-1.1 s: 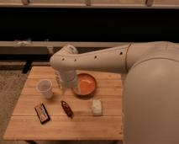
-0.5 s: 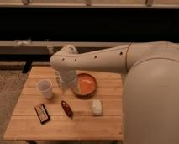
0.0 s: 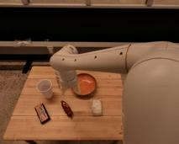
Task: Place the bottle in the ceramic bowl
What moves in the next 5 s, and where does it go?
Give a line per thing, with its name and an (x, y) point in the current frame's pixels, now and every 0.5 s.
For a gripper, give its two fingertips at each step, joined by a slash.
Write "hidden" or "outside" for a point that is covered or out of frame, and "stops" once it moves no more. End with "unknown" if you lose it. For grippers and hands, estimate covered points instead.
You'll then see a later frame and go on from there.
robot's right gripper: (63, 94)/(80, 93) (63, 94)/(80, 93) (63, 94)/(80, 93) (63, 94)/(80, 93) (64, 91)/(82, 89) (62, 80)/(78, 78) (57, 78)/(72, 75) (53, 78)/(67, 74) (52, 77)/(66, 72) (52, 77)/(66, 71) (56, 76)/(61, 74)

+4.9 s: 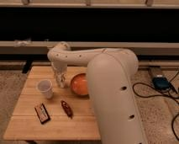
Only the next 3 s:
clear plastic bottle with white label: (60, 78) (63, 77) (70, 76) (77, 75) (81, 76) (85, 77) (87, 80)
orange ceramic bowl: (84, 84) (84, 84) (86, 85) (90, 86) stops
robot's right gripper: (55, 76)/(62, 73) (60, 74)/(62, 74) (70, 71)/(72, 71) (79, 67)/(80, 67) (79, 70)/(85, 70) (78, 76)/(95, 76) (79, 76)/(97, 76)

